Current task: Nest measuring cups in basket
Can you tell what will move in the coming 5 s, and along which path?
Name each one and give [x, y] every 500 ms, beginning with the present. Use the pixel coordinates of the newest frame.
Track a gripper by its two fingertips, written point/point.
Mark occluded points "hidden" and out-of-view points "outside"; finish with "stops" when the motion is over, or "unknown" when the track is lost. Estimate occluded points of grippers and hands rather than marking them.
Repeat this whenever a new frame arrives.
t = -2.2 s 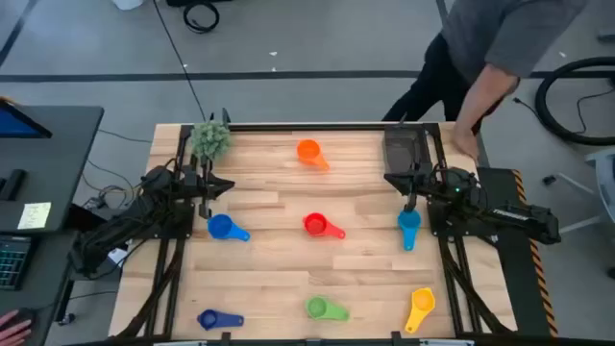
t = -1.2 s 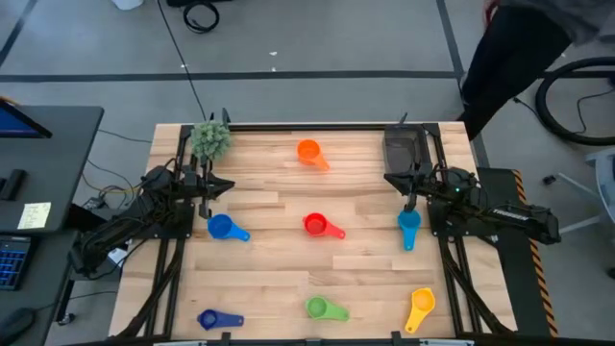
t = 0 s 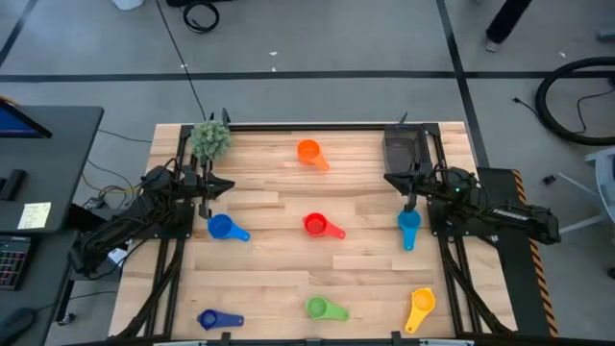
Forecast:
robot's left gripper: [236, 183]/[236, 185] [236, 183]/[236, 185] [236, 183]/[236, 185] [236, 183]/[236, 185] [230, 168]/[230, 169] [215, 159]/[215, 161] [233, 156]/[233, 157] [235, 158]/[235, 158] [235, 157]/[236, 157] [231, 165]/[231, 165] [208, 183]/[208, 183]
robot's right gripper: [384, 175]/[384, 174] [384, 175]/[384, 174] [384, 175]/[384, 174] [384, 175]/[384, 174] [387, 170]/[387, 169] [401, 146]/[401, 145] [383, 135]/[383, 135] [371, 141]/[371, 141] stops

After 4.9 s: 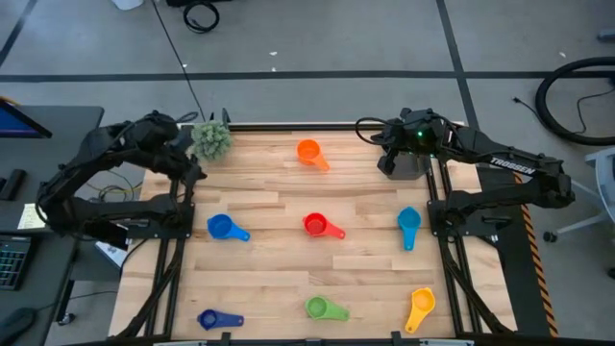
robot's left gripper: [208, 179]/[208, 180] [209, 188]/[212, 191] [210, 199]/[212, 205] [215, 198]/[220, 204] [214, 198]/[219, 203] [213, 198]/[219, 203] [209, 200]/[213, 206] [202, 204]/[206, 211] stops
robot's right gripper: [371, 138]/[371, 137] [371, 137]/[371, 137] [371, 138]/[371, 137] [371, 138]/[371, 137] [363, 141]/[363, 140] [337, 148]/[338, 143] [303, 173]/[303, 167] [285, 175]/[287, 170] [296, 162]/[298, 158] [304, 161]/[306, 157] [303, 164]/[305, 160]

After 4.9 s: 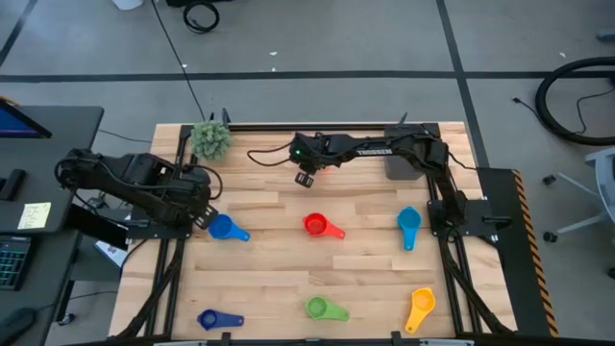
orange measuring cup: [311, 154] hidden hidden hidden [316, 150] [317, 149] [317, 149] [319, 148] [321, 144] stops
robot's right gripper: [303, 164]/[305, 160] [302, 164]/[304, 160] [302, 159]/[304, 155] [309, 160]/[311, 156] [310, 158]/[311, 154] [309, 160]/[310, 156] [309, 161]/[310, 157] [307, 158]/[308, 154] [311, 150]/[312, 147] [312, 148]/[312, 148] [308, 156]/[308, 156]

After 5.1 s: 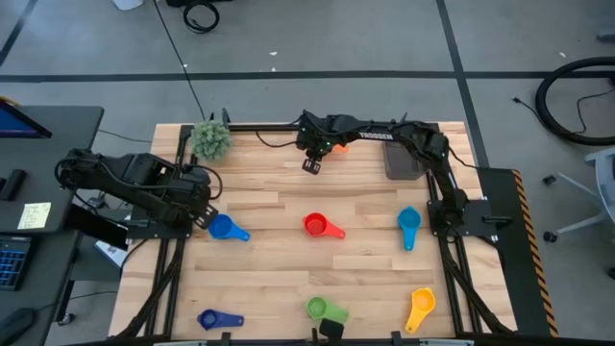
orange measuring cup: [325, 145] [326, 145] [326, 145] [326, 145] [326, 146] [326, 146] [327, 147] [322, 159] [317, 171] [312, 184] [312, 184]
robot's left gripper: [201, 207]/[206, 212] [201, 207]/[206, 212] [202, 207]/[207, 212] [202, 208]/[208, 212] [205, 208]/[210, 212] [205, 208]/[210, 212] [205, 208]/[211, 212] [205, 208]/[211, 212] [205, 208]/[211, 211] [204, 209]/[210, 213] [205, 220]/[212, 224]
robot's right gripper: [309, 156]/[309, 155] [319, 155]/[321, 147] [323, 153]/[325, 146] [324, 150]/[326, 143] [323, 150]/[325, 143] [326, 153]/[327, 145] [326, 156]/[326, 152] [326, 173]/[325, 172] [311, 195]/[311, 193] [311, 196]/[308, 191] [305, 172]/[304, 164]

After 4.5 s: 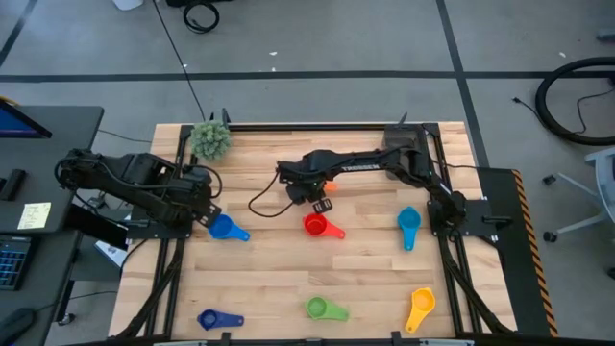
bright blue measuring cup: [227, 228] [227, 228] [227, 228] [227, 228] [227, 228] [227, 228] [227, 228] [235, 222] [257, 202] [282, 174] [314, 172]
robot's left gripper: [204, 209]/[210, 213] [205, 220]/[212, 224] [212, 230]/[217, 236] [209, 238]/[213, 243] [216, 235]/[218, 240] [216, 235]/[218, 240] [219, 235]/[221, 240] [228, 237]/[229, 238] [247, 208]/[247, 209] [274, 182]/[274, 182] [312, 183]/[312, 184]
robot's right gripper: [311, 196]/[308, 191] [305, 172]/[304, 164] [322, 152]/[322, 144] [328, 151]/[329, 143] [328, 152]/[329, 144] [328, 152]/[328, 144] [328, 152]/[328, 144] [329, 152]/[329, 144] [347, 142]/[347, 133] [373, 130]/[374, 120] [385, 124]/[386, 114]

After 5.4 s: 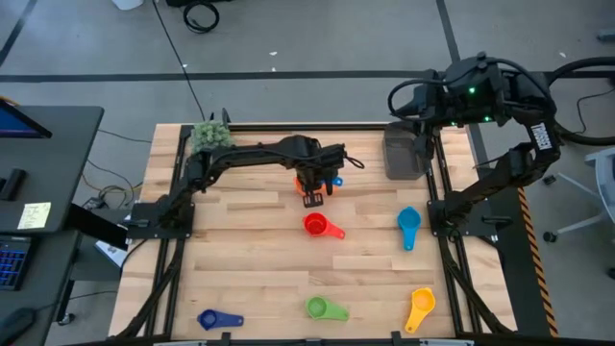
robot's left gripper: [313, 187]/[313, 187] [311, 188]/[311, 189] [307, 193]/[307, 194] [307, 190]/[309, 195] [306, 181]/[308, 187] [290, 178]/[291, 185] [303, 204]/[302, 212] [318, 221]/[318, 227] [321, 227]/[321, 234] [322, 229]/[322, 234] [319, 232]/[319, 237]
robot's right gripper: [390, 125]/[391, 116] [391, 127]/[392, 117] [391, 127]/[392, 117] [391, 126]/[392, 117] [390, 127]/[392, 118] [390, 143]/[390, 134] [381, 166]/[381, 158] [393, 169]/[390, 161] [412, 165]/[409, 156] stops

